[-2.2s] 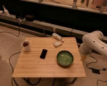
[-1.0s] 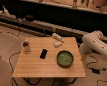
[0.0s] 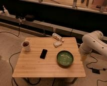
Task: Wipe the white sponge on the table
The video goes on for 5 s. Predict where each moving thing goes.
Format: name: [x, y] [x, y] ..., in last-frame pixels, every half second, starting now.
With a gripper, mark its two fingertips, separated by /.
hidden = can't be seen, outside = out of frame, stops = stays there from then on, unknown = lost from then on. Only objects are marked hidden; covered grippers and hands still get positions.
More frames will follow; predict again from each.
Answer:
robot's right gripper: [82, 61]/[79, 51] [74, 53]/[70, 43] [69, 44]/[65, 35] [69, 44]/[65, 35] [64, 40]/[60, 31] [61, 39]/[56, 32] [59, 40]/[55, 33] [59, 42]/[55, 36] [60, 44]/[56, 38] [60, 44]/[56, 38] [60, 45]/[56, 40]

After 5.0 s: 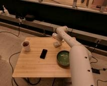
white sponge: [58, 44] [58, 44] [58, 44] [55, 47] [53, 49] [55, 50] [60, 49] [57, 47] [53, 47] [54, 51] [58, 52]
robot's right gripper: [60, 45]/[56, 40] [60, 47]/[56, 41] [59, 46]/[57, 42] [57, 46]/[55, 42] [53, 49]/[50, 46] [57, 53]/[53, 50] [63, 51]/[60, 48] [60, 47]/[57, 44] [55, 48]/[52, 45] [56, 52]/[52, 49] [60, 53]/[57, 50]

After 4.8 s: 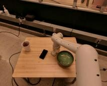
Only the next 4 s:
white sponge: [55, 53] [60, 49] [60, 46] [54, 47] [52, 50] [57, 52] [60, 51] [59, 48] [54, 48]
robot's right gripper: [58, 54]/[54, 51] [65, 51]/[62, 47] [62, 47]/[59, 44] [55, 47]/[52, 45] [54, 51]/[50, 48] [59, 54]/[56, 51] [64, 52]/[61, 49] [61, 48]/[58, 45] [57, 47]/[53, 45]

